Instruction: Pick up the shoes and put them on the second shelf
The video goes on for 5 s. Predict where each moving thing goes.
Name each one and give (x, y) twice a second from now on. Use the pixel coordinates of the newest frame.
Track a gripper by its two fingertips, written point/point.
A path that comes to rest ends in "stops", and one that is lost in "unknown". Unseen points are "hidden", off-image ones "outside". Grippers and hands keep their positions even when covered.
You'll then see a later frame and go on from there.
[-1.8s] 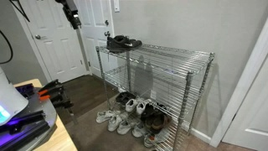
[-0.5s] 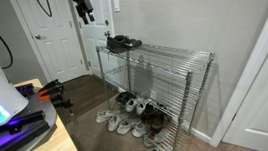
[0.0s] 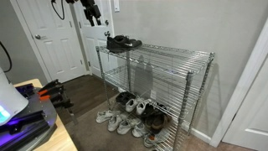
gripper: (100, 25)/(94, 26) (110, 29)/(105, 30) (111, 30)/(105, 30) (111, 31)/(105, 31) (108, 35)/(102, 35) (115, 36)/(109, 35) (122, 34)/(117, 34) (119, 29)/(115, 29) (117, 32)/(114, 33) (119, 40)/(116, 40) (116, 42)/(113, 40)

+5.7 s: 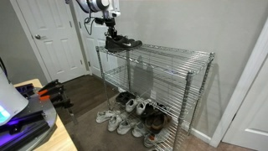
black sneaker: (119, 45) (115, 40) (111, 34) (107, 29) (103, 36) (99, 43) (96, 50) (101, 56) (105, 63) (109, 66) (113, 66)
black sneaker: (126, 42) (121, 39) (115, 35) (109, 31) (102, 38) (95, 45) (90, 51) (96, 57) (102, 62) (106, 65) (109, 64)
gripper: (115, 42)/(114, 41) (111, 37)/(111, 37) (108, 28)/(108, 28) (101, 20)/(101, 21) (85, 5)/(85, 7) (84, 19)/(83, 20) (93, 42)/(92, 43) (103, 55)/(102, 55) (106, 60)/(104, 60) (108, 60)/(107, 60) (111, 59)/(110, 59)

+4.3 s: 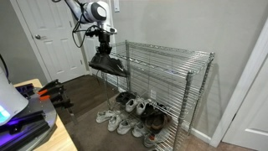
black sneaker: (108, 66) (111, 66) (115, 66) (123, 69) (124, 70) (123, 72) (126, 74) (127, 75) (126, 76) (125, 83) (128, 83)
black sneaker: (105, 65) (108, 65) (111, 64) (117, 66) (117, 68) (117, 69) (118, 71) (120, 72) (119, 73) (118, 80) (121, 79)
gripper: (106, 61)/(105, 61) (111, 59)/(110, 59) (112, 60)/(111, 60) (118, 63)/(117, 63) (115, 66)/(113, 66) (120, 65)/(119, 65) (119, 70)/(117, 70) (121, 70)/(120, 70) (121, 71)/(119, 71) (120, 78)/(119, 78) (121, 80)/(119, 80)

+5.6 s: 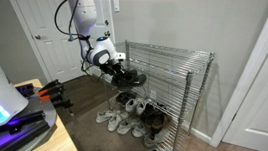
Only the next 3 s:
gripper: (123, 78)/(122, 77) (125, 75)/(124, 75) (125, 77)/(124, 77) (126, 78)/(123, 76) (124, 80)/(118, 76) (118, 78)/(111, 74) (112, 80)/(105, 77)

